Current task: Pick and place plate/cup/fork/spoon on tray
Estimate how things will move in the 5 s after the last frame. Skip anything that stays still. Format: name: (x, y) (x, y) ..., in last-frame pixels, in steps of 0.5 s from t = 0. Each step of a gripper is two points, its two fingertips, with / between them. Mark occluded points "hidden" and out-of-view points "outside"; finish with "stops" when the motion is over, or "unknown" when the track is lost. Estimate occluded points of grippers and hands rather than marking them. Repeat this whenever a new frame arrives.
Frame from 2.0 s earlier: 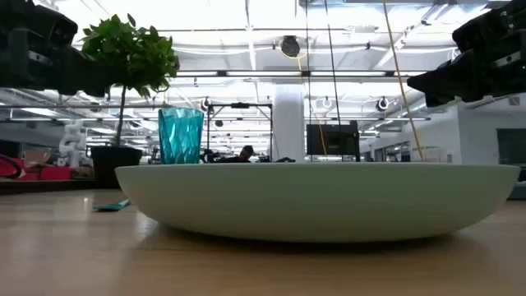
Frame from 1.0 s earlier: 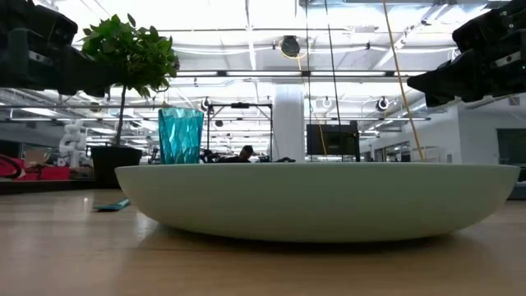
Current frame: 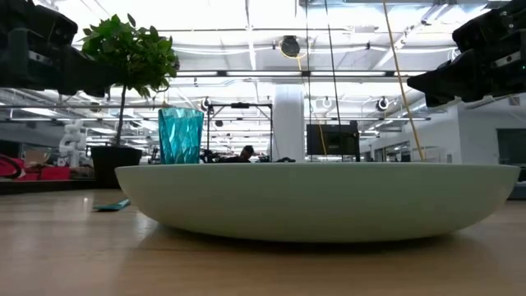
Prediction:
teal faceted cup: (181, 149) (181, 149) (181, 149) (181, 149) (181, 149) (181, 149) (181, 149) (181, 149) (181, 149) (202, 134) (238, 110)
robot's left gripper: (128, 75)/(128, 75) (128, 75)/(128, 75) (128, 75)/(128, 75) (128, 71)/(128, 71) (129, 64)/(129, 64) (131, 16)/(131, 16) (174, 36)/(171, 33) (189, 87)/(185, 90) (177, 107)/(173, 109) (177, 122)/(175, 123) (215, 80)/(215, 80)
robot's right gripper: (414, 90)/(414, 90) (411, 70)/(411, 70) outside outside outside (346, 23)/(346, 23) (350, 76)/(350, 76) (354, 82)/(354, 82) (357, 77)/(357, 77) (356, 75)/(356, 75) (336, 62)/(336, 62)

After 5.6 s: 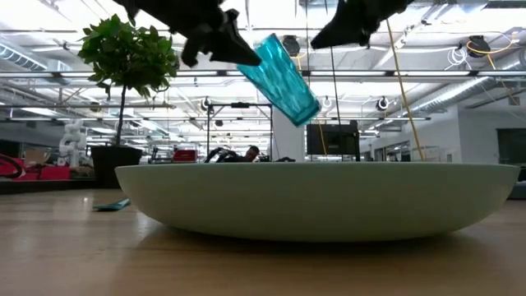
teal faceted cup: (281, 81) (306, 89) (316, 99) (313, 104) (312, 109) (312, 111) (316, 109) (317, 110) (329, 112) (353, 107) (379, 106)
robot's left gripper: (261, 64)/(261, 64) (297, 83)/(297, 83) (305, 96)/(304, 96) (303, 99)/(303, 101) (302, 103)/(302, 103) (302, 105)/(302, 105) (309, 98)/(308, 99) (312, 94)/(311, 96) (316, 63)/(314, 79) (257, 70)/(256, 82) (226, 92)/(229, 96)
robot's right gripper: (314, 44)/(315, 45) (311, 22)/(316, 23) (324, 48)/(324, 46) (318, 92)/(314, 85) (322, 91)/(317, 84) (332, 96)/(326, 90) (337, 98)/(332, 95) (338, 97)/(337, 97) (348, 95)/(348, 95) (361, 77)/(361, 77) (378, 76)/(378, 76)

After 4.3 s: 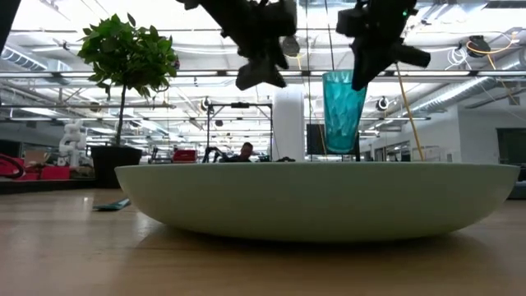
teal faceted cup: (343, 112) (369, 100) (394, 113) (411, 119) (410, 134) (408, 148) (409, 154) stops
robot's left gripper: (287, 68)/(284, 85) (230, 84)/(232, 90) (229, 91)/(231, 95) (233, 89)/(234, 93) (234, 89)/(236, 92) (237, 88)/(238, 91) (236, 88)/(237, 91) (236, 89)/(238, 91) (243, 80)/(242, 82) (214, 40)/(192, 39) (130, 75)/(53, 78)
robot's right gripper: (357, 88)/(357, 88) (373, 73)/(373, 73) (388, 82)/(388, 82) (403, 89)/(403, 89) (401, 109)/(401, 109) (399, 124)/(399, 124) (400, 126)/(401, 125) (397, 121)/(400, 119) (375, 75)/(379, 76) (371, 29)/(365, 38) (371, 42)/(360, 49)

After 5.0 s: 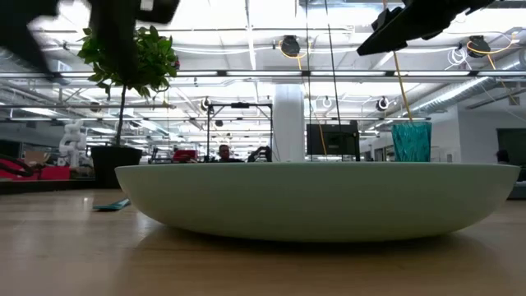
pale green plate: (317, 201) (313, 115) (308, 29) (334, 64) (360, 100) (369, 144) (376, 157) (381, 154) (384, 163) (387, 172) (390, 178)
robot's left gripper: (130, 75)/(53, 78) (143, 199)/(101, 219) (124, 17)/(122, 17) (262, 67)/(261, 68) (323, 103)/(323, 103) (334, 152)/(334, 153) (339, 167)/(339, 168) (347, 169)/(347, 170) (354, 163)/(352, 166) (357, 154)/(355, 163) (326, 134)/(326, 139)
robot's right gripper: (371, 42)/(360, 49) (371, 42)/(360, 49) (372, 36)/(361, 44) (383, 10)/(380, 16) outside stops

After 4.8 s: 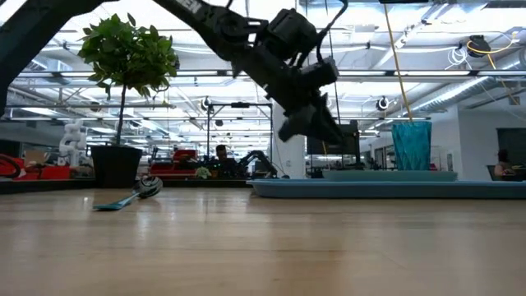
robot's left gripper: (339, 134)/(337, 142) (311, 154)/(312, 157) (316, 109)/(316, 109) (256, 66)/(256, 66) (223, 85)/(223, 85) (201, 63)/(199, 61) (196, 59)/(194, 58) (201, 61)/(198, 59) (198, 60)/(196, 59) (197, 60)/(195, 59) (193, 56)/(191, 54)
robot's right gripper: outside (376, 2)/(378, 5) (379, 27)/(377, 35) (404, 75)/(403, 90) (478, 66)/(480, 98) outside outside outside (488, 189)/(506, 194) (516, 149)/(518, 154) outside

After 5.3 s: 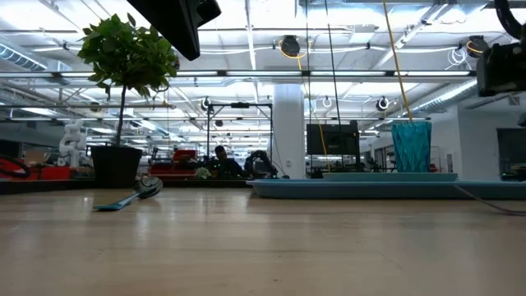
pale green plate: (390, 179) (390, 179) (390, 179) (390, 179) (390, 179) (390, 179) (390, 179) (391, 179) (396, 179) stops
metal fork: (519, 210) (518, 210) (487, 161) (374, 115) (320, 120) (304, 145) (307, 166) (313, 174) (313, 180) (313, 182) hidden
robot's left gripper: (193, 56)/(191, 54) (193, 57)/(191, 55) (212, 68)/(210, 67) (224, 78)/(223, 78) (217, 65)/(217, 65) (219, 72)/(219, 73) stops
robot's right gripper: outside outside (448, 149)/(448, 149) (350, 94)/(350, 94) (302, 106)/(302, 106) (301, 137)/(301, 137) (307, 160)/(307, 160) (315, 170)/(315, 170) (317, 177)/(317, 178) stops

